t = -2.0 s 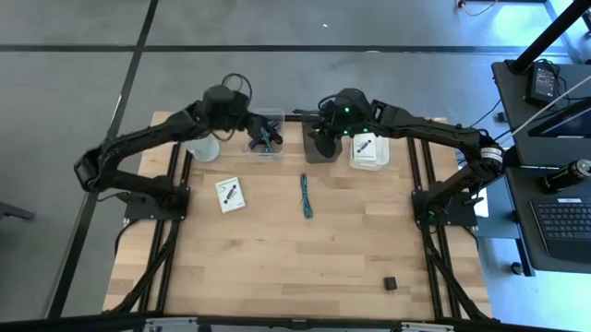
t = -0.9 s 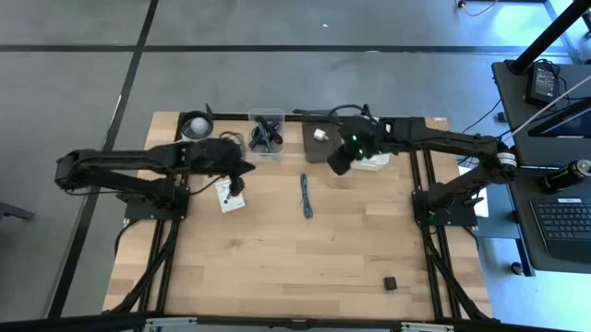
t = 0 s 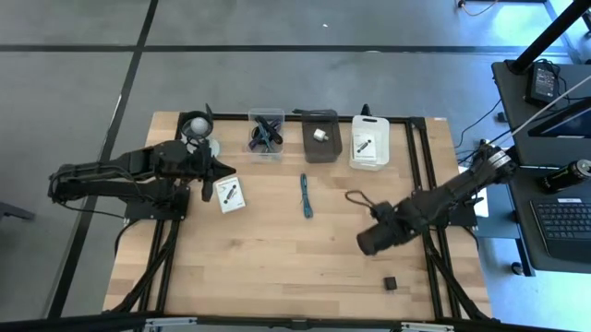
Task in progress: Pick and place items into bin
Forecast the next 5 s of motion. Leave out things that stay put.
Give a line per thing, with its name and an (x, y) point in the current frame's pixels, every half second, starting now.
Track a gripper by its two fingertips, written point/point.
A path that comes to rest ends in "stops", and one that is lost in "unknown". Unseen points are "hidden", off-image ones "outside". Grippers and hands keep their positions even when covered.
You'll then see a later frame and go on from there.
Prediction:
black charger plug: (391, 283) (391, 283) (391, 283) (382, 280) (346, 245) (315, 172) (310, 128) (313, 131) (314, 139) (315, 143) (315, 145)
robot's left gripper: (236, 171)/(236, 171) (236, 171)/(236, 171) (236, 171)/(236, 171) (236, 171)/(236, 171) (236, 171)/(236, 171) (236, 166)/(236, 166) (234, 154)/(234, 154) stops
robot's right gripper: (382, 243)/(388, 241) (382, 281)/(401, 279) (381, 287)/(400, 284) (384, 289)/(393, 288) (334, 247)/(340, 246) (297, 171)/(301, 169) (310, 118)/(314, 114) (316, 134)/(319, 129) (316, 144)/(318, 139) stops

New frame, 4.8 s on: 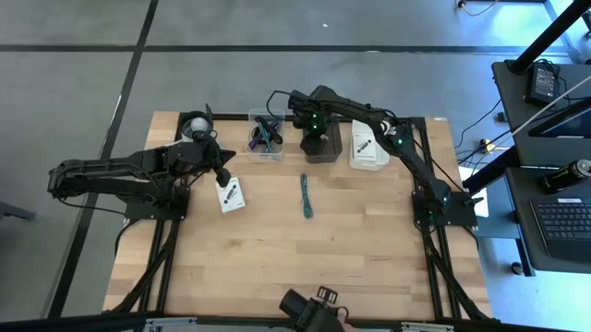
white product box: (230, 195) (230, 195) (230, 195) (230, 195) (230, 195) (230, 195) (233, 195) (236, 195) (259, 195) stops
robot's left gripper: (236, 153)/(236, 153) (236, 153)/(236, 153) (236, 153)/(236, 153) (238, 158)/(238, 158) (238, 163)/(238, 163) (234, 167)/(234, 167) (214, 186)/(214, 186) (224, 198)/(224, 198) (255, 198)/(255, 198) (251, 192)/(251, 192) (240, 194)/(243, 194)
robot's right gripper: (314, 146)/(318, 138) (316, 143)/(317, 141) (319, 130)/(319, 130) (320, 119)/(320, 119) (295, 143)/(295, 143) (265, 181)/(265, 181) (275, 194)/(275, 194) (279, 198)/(279, 198) (285, 195)/(285, 194) (285, 191)/(285, 190) (274, 196)/(277, 191)

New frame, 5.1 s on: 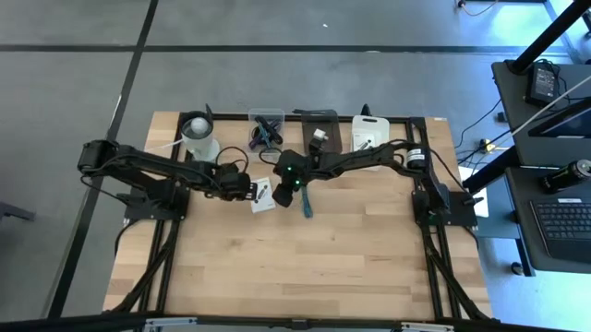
robot's left gripper: (241, 195)/(245, 195) (247, 202)/(252, 201) stops
robot's right gripper: (274, 196)/(277, 192) (272, 197)/(275, 192) (273, 197)/(277, 193) (274, 198)/(278, 193) (275, 198)/(278, 193) (275, 198)/(279, 193) (275, 198)/(279, 193) (272, 205)/(276, 202) (265, 198)/(268, 195) (264, 208)/(267, 205) (264, 206)/(267, 203)

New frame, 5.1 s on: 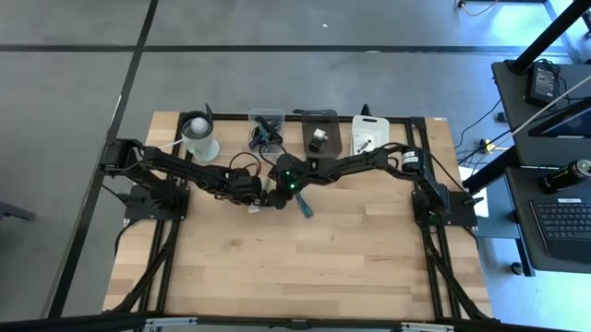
white product box: (257, 195) (258, 193) (260, 192) (261, 190) (289, 156) (323, 128) (372, 126) (369, 139) (364, 147) stops
robot's left gripper: (250, 200)/(252, 200) (248, 200)/(250, 200) (250, 200)/(251, 200) (249, 197)/(250, 197) (242, 176)/(243, 176) (239, 169)/(240, 170) (239, 169)/(239, 170) (239, 169)/(239, 170) (239, 169)/(239, 170) (239, 169)/(239, 170) (244, 171)/(245, 172)
robot's right gripper: (264, 207)/(267, 205) (263, 203)/(268, 199) (265, 199)/(270, 196) (265, 197)/(266, 196) (277, 176)/(278, 175) (328, 136)/(330, 135) (375, 134)/(377, 134) (371, 147)/(374, 147) (370, 146)/(376, 147) (372, 128)/(378, 128) (348, 161)/(351, 158)

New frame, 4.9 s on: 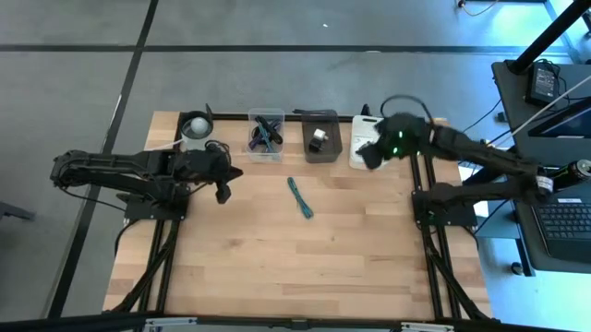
teal bundled cable: (300, 197) (300, 197) (300, 197) (300, 197) (300, 197) (300, 197) (300, 197) (300, 198) (295, 182) (284, 142) (267, 121)
robot's left gripper: (242, 172)/(243, 174) (246, 171)/(246, 173) (246, 174)/(246, 174) (261, 174)/(261, 174) (271, 172)/(271, 172) (281, 183)/(281, 184) (309, 187)/(308, 189) (305, 189)/(298, 196) (295, 195)/(292, 198) (295, 168)/(295, 169) (258, 119)/(258, 119)
robot's right gripper: (358, 152)/(363, 149) (324, 184)/(325, 182) (333, 189)/(333, 188) (343, 208)/(343, 208) (357, 198)/(357, 198) (370, 194)/(370, 194) stops

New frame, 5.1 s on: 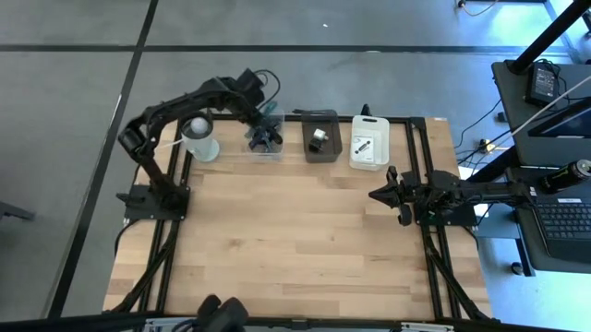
teal bundled cable: (262, 119) (266, 132) (267, 136) stops
robot's left gripper: (259, 123)/(259, 124) (264, 135)/(266, 136) (263, 127)/(268, 129) (268, 122)/(268, 122) (255, 166)/(255, 166) (238, 176)/(238, 177) (233, 182)/(233, 182) (231, 193)/(231, 193) stops

